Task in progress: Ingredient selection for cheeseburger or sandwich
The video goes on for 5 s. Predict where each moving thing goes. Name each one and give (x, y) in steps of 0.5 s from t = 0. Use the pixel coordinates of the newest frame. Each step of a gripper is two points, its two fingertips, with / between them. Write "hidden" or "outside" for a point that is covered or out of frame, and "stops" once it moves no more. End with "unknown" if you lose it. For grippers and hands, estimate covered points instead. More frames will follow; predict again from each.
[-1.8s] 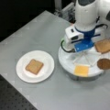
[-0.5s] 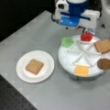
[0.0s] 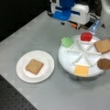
gripper: (64, 25)/(77, 29) (62, 27)/(72, 29) (63, 30)/(72, 31) (64, 31)/(73, 30) (62, 31)/(71, 29) (61, 33)/(67, 29) (58, 35)/(63, 29) (60, 37)/(63, 30) (62, 38)/(64, 30) (63, 40)/(65, 32) (63, 42)/(65, 34)

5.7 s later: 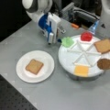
green lettuce leaf: (68, 42) (68, 42) (68, 42) (68, 42) (68, 41) (68, 41) (66, 38) (63, 34) (59, 32) (51, 36) (43, 43)
gripper: (63, 42)/(65, 34) (63, 42)/(65, 34) (63, 42)/(65, 34) (64, 39)/(64, 37) (64, 39)/(64, 39) (64, 39)/(64, 39) (62, 35)/(62, 35) (59, 32)/(59, 32) (54, 29)/(54, 29) (46, 33)/(46, 33) (36, 41)/(36, 41)

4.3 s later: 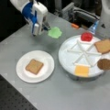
green lettuce leaf: (55, 33) (45, 41) (40, 46) (35, 50) (32, 54) (31, 58) (30, 62) (29, 61) (30, 62) (30, 63) (30, 64)
gripper: (50, 31)/(50, 30) (40, 39)/(40, 38) (34, 44)/(34, 43) (30, 48)/(30, 48) (27, 51)/(27, 51) (27, 55)/(27, 55) (26, 59)/(26, 59) (25, 59)/(26, 59) (26, 60)/(26, 60) (26, 61)/(26, 61) (26, 61)/(26, 61)

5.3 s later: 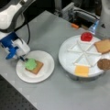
green lettuce leaf: (31, 64) (31, 65) (32, 65) (32, 64) (31, 64) (32, 65) (34, 67) stops
gripper: (26, 62)/(27, 62) (27, 62)/(27, 62) (28, 62)/(28, 62) (28, 62)/(28, 62) (27, 62)/(28, 62) (28, 62)/(28, 62) (26, 62)/(29, 61) (25, 61)/(31, 59) (31, 54)/(38, 53) (44, 42)/(54, 46) (63, 36)/(73, 44)

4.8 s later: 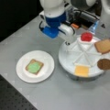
gripper: (57, 37)/(67, 44) (66, 36)/(76, 44) (73, 40)/(86, 48) (76, 44)/(90, 51) (76, 45)/(89, 52) (76, 47)/(89, 54) (77, 47)/(89, 54) (76, 48)/(88, 56) (76, 48)/(88, 56) (77, 48)/(89, 56) (77, 48)/(90, 56)

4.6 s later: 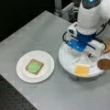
brown bread slice: (104, 46) (104, 46) (104, 46) (104, 46) (104, 46) (104, 45) (103, 43) (102, 42) hidden hidden hidden
brown burger patty: (104, 64) (104, 64) (104, 64) (104, 64) (104, 64) (105, 63) (106, 62) (107, 60) (107, 57) (107, 54) (106, 50)
yellow cheese slice: (82, 71) (82, 71) (82, 71) (82, 71) (82, 71) (84, 71) (85, 71) (88, 71) (91, 70) (96, 69) (100, 67)
gripper: (77, 48)/(89, 56) (77, 49)/(90, 56) (77, 49)/(89, 56) (77, 49)/(90, 56) (77, 50)/(91, 56) (77, 51)/(91, 55) (77, 51)/(91, 55) (77, 52)/(92, 54) (77, 52)/(92, 54) (77, 54)/(92, 53) (77, 56)/(91, 52)

